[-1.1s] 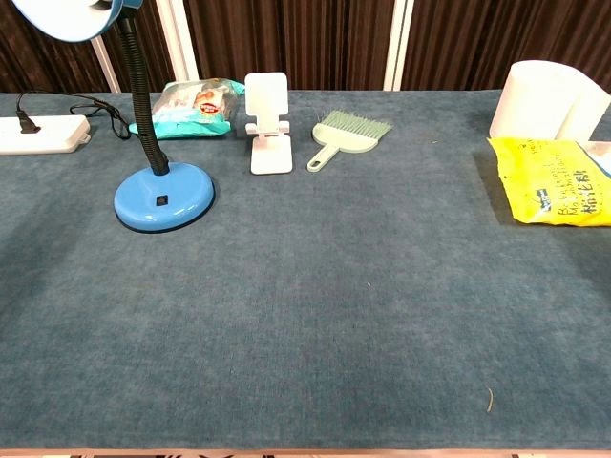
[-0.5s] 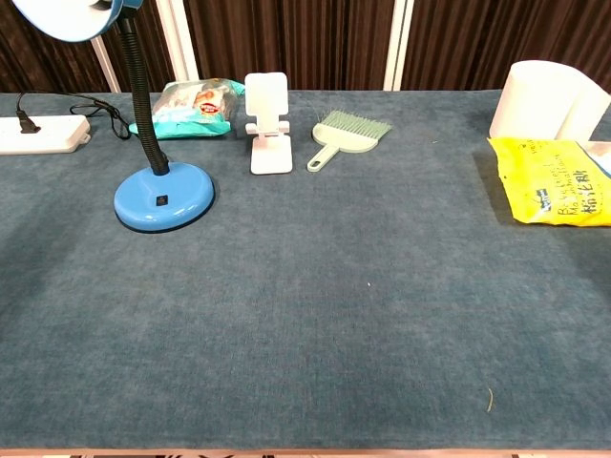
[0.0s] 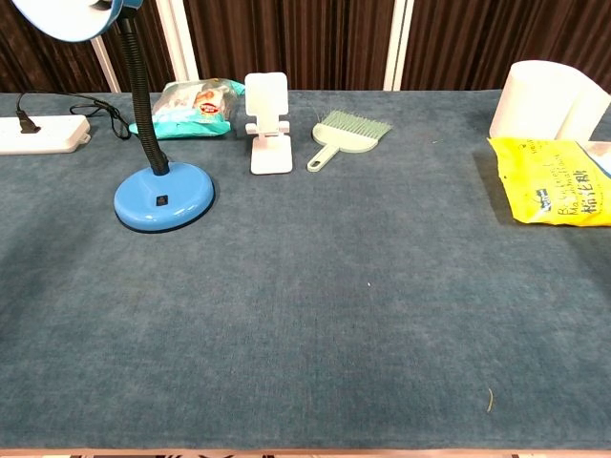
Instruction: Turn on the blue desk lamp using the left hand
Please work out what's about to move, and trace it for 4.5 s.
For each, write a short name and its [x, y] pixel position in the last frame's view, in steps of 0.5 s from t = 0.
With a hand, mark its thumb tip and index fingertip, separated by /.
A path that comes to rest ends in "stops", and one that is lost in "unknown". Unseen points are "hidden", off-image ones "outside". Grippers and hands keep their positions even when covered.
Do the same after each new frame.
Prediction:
left robot hand: outside [0, 175]/[34, 126] [94, 205]/[135, 160] [116, 227]/[155, 185] [124, 236]/[163, 198] [125, 239]/[165, 201] [119, 240]/[161, 202] [119, 242]/[161, 203] [116, 255]/[158, 203] [38, 220]/[69, 169]

